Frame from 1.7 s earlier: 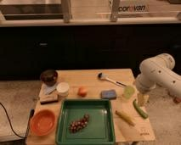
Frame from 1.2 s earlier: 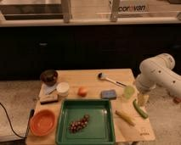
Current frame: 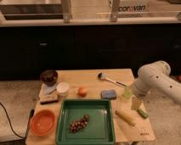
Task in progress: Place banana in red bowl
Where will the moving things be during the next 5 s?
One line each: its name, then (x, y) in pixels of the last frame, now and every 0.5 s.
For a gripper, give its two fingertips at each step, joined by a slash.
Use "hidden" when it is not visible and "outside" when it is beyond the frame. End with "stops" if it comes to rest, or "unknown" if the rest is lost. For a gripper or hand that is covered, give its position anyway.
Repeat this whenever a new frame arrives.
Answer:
robot's right gripper: (134, 107)/(131, 87) (131, 110)/(127, 90) (130, 114)/(126, 94) (129, 117)/(126, 97) (128, 118)/(125, 99) (127, 120)/(126, 101) (126, 120)/(125, 102) (125, 120)/(125, 102) (125, 120)/(125, 103) (125, 119)/(125, 104) (125, 114)/(125, 108)

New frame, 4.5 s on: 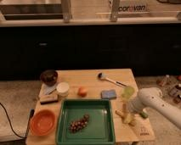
yellow banana: (126, 118) (124, 115) (123, 112) (121, 109) (119, 106) (117, 103) (116, 100) (114, 97) (112, 96) (109, 95) (105, 95)
robot's right gripper: (125, 119)/(125, 104) (125, 114)/(125, 108) (126, 112)/(126, 111) (125, 111)/(124, 110) (123, 107)/(123, 106) (121, 103)/(121, 102) (117, 97)/(117, 96) (111, 95)/(111, 94) (106, 94)/(106, 93) (105, 93)/(105, 92) (99, 92)/(99, 91)

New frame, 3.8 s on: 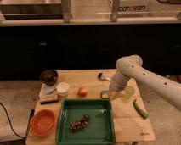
yellow banana: (113, 96) (110, 95) (107, 95) (103, 95) (100, 95) (97, 95) (94, 94) (90, 94) (87, 94) (84, 94) (81, 93)
robot's right gripper: (110, 95)/(110, 94) (104, 93)/(103, 92) (102, 92)/(102, 91) (99, 92)/(99, 91) (96, 92)/(96, 91) (94, 93)/(93, 92) (91, 92)/(90, 91) (87, 92)/(86, 91) (84, 92)/(84, 91) (81, 92)/(80, 91) (77, 93)/(77, 92)

